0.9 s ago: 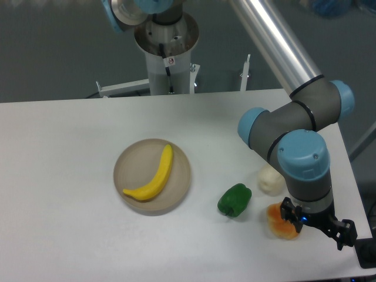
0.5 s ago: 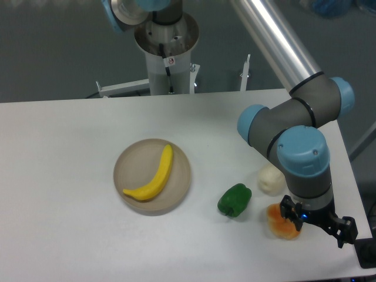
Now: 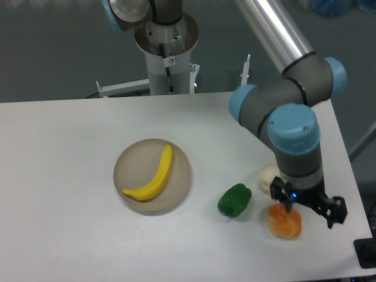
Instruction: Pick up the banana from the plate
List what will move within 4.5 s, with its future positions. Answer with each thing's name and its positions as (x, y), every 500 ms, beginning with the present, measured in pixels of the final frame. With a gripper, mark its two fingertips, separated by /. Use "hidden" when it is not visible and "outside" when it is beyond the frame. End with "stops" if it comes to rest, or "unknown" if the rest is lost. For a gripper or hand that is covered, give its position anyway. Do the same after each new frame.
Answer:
yellow banana: (155, 177) (155, 177) (155, 177) (155, 177) (155, 177) (155, 177) (156, 178) (168, 177) (212, 168) (256, 160)
gripper: (332, 226)/(292, 211) (292, 193)/(255, 180) (230, 170)/(197, 161) (186, 167)/(155, 160) (177, 174)/(148, 165) (174, 177)/(146, 168) (165, 176)/(154, 173) (173, 176)/(165, 174) (229, 168)/(220, 165) (280, 156)/(270, 153)

